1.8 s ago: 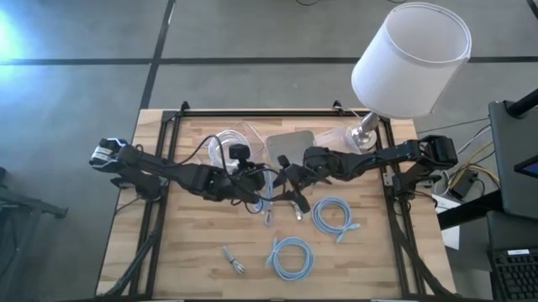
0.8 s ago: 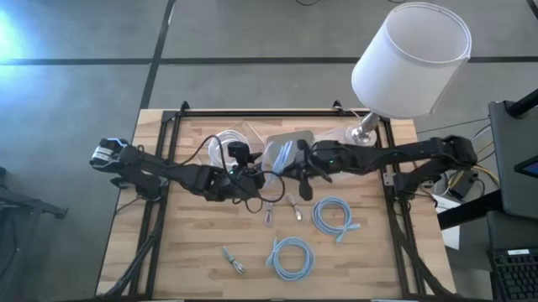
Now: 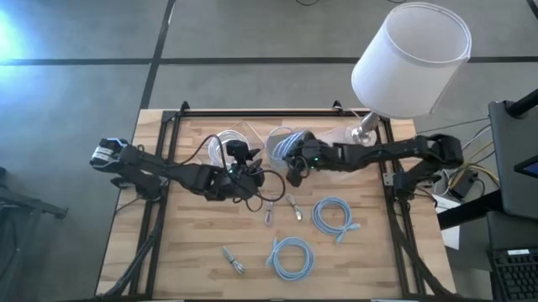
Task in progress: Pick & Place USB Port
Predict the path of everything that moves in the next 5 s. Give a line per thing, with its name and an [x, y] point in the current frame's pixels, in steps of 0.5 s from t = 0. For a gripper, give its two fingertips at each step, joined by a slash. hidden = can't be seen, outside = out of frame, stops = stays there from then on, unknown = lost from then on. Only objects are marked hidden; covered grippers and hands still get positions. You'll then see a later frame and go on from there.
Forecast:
coiled blue cable: [333, 217] [333, 217] [333, 217] [333, 217] [333, 217] [333, 217] [330, 217] [323, 217] [314, 212] [299, 172] [288, 144]
small white USB cable: [294, 206] [294, 206] [294, 206] [294, 206] [294, 206] [294, 206] [294, 207] [292, 207] [289, 206] [283, 203] [282, 202]
robot's left gripper: [258, 148]/[260, 157] [258, 149]/[260, 157] [256, 147]/[259, 156] [247, 152]/[250, 161] [245, 153]/[248, 162] [247, 147]/[250, 156] stops
robot's right gripper: [283, 158]/[283, 158] [277, 158]/[278, 156] [283, 158]/[286, 151] [304, 176]/[306, 168] [328, 201]/[328, 194] [325, 204]/[325, 197] [326, 204]/[325, 199] [320, 201]/[320, 201] [315, 196]/[315, 196] [312, 153]/[312, 153] [298, 129]/[298, 129]

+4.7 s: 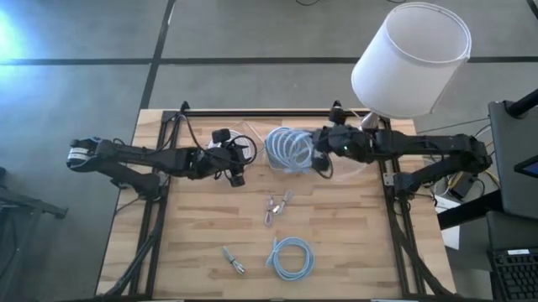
coiled blue cable: [294, 151] [284, 140] [287, 143] [288, 143] [290, 147] stops
robot's right gripper: [309, 134]/[309, 134] [297, 125]/[298, 125] [297, 129]/[297, 129] [299, 128]/[299, 128] [299, 136]/[300, 135] [299, 139]/[301, 133] [299, 148]/[301, 140] [296, 187]/[298, 178] [301, 194]/[304, 186] [300, 230]/[302, 222] [298, 239]/[299, 231]

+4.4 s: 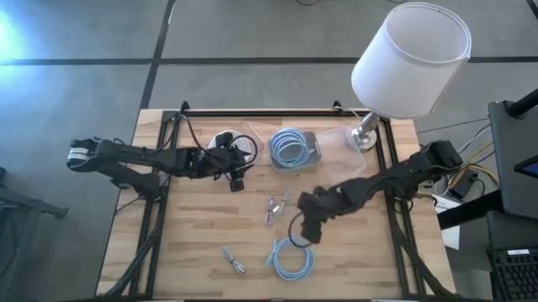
coiled blue cable: [292, 258] [292, 258] [292, 258] [293, 257] [298, 237] [296, 182] [294, 149] stops
robot's right gripper: [302, 224]/[304, 217] [300, 234]/[302, 227] [295, 244]/[296, 236] [293, 242]/[294, 238] [300, 216]/[300, 215] [303, 146]/[303, 145] [303, 136]/[303, 135] [297, 138]/[298, 134] [304, 139]/[307, 131] [295, 160]/[297, 151] [287, 197]/[285, 188]

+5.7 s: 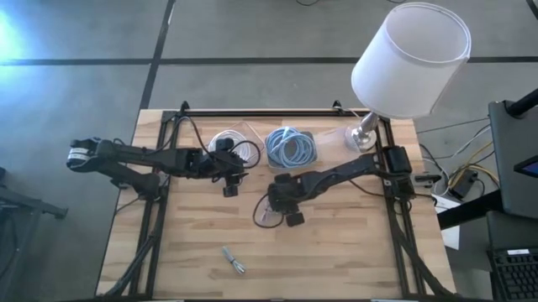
small white USB cable: [281, 202] hidden hidden hidden hidden hidden hidden [335, 144] stops
robot's left gripper: [247, 162]/[248, 171] [244, 165]/[245, 175] [249, 170]/[250, 180] [252, 171]/[253, 180] [253, 171]/[254, 180] [253, 171]/[254, 180] [253, 173]/[254, 183] [249, 194]/[247, 204] [242, 210]/[239, 219] stops
robot's right gripper: [283, 208]/[282, 201] [294, 200]/[294, 198] [321, 166]/[321, 164] [342, 156]/[343, 154] [337, 149]/[339, 146] [331, 150]/[335, 143] [318, 162]/[320, 155] [285, 195]/[285, 186] [264, 214]/[262, 205] [265, 213]/[263, 205] [275, 212]/[275, 209]

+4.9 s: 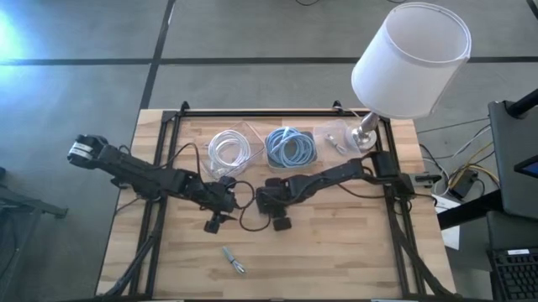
small pale green USB cable: [234, 260] [234, 260] [234, 260] [234, 260] [234, 260] [234, 260] [234, 260] [234, 260] [234, 260] [246, 247] [269, 216]
robot's left gripper: [241, 210]/[238, 219] [239, 210]/[236, 219] [242, 210]/[239, 219] [244, 209]/[240, 219] [244, 209]/[240, 218] [243, 209]/[240, 219] [233, 229]/[227, 237] [230, 248]/[223, 256] [232, 250]/[226, 257] [237, 245]/[237, 245] [259, 214]/[259, 215]
robot's right gripper: [273, 212]/[272, 207] [291, 201]/[291, 200] [323, 156]/[324, 156] [335, 145]/[336, 145] [333, 154]/[334, 152] [328, 149]/[332, 144] [323, 153]/[327, 147] [313, 169]/[316, 161] [310, 172]/[312, 164] [309, 172]/[312, 164] [300, 174]/[302, 166]

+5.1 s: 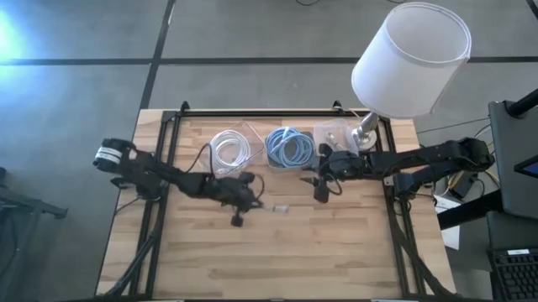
small pale green USB cable: [274, 209] [279, 200] [285, 191] [288, 187] [289, 186] [296, 182] [313, 170] [329, 159] hidden hidden hidden
robot's left gripper: [264, 206]/[264, 207] [277, 190]/[276, 191] [276, 187]/[276, 188] [277, 182]/[277, 183] [279, 180]/[279, 181] [279, 181]/[279, 183] stops
robot's right gripper: [300, 178]/[301, 170] [301, 189]/[301, 181] [301, 194]/[300, 186] [300, 194]/[300, 186] [299, 191]/[298, 186] [299, 190]/[299, 187] [305, 188]/[305, 185] [326, 165]/[327, 162] [337, 159]/[339, 156] [335, 160]/[336, 158] [331, 161]/[332, 158]

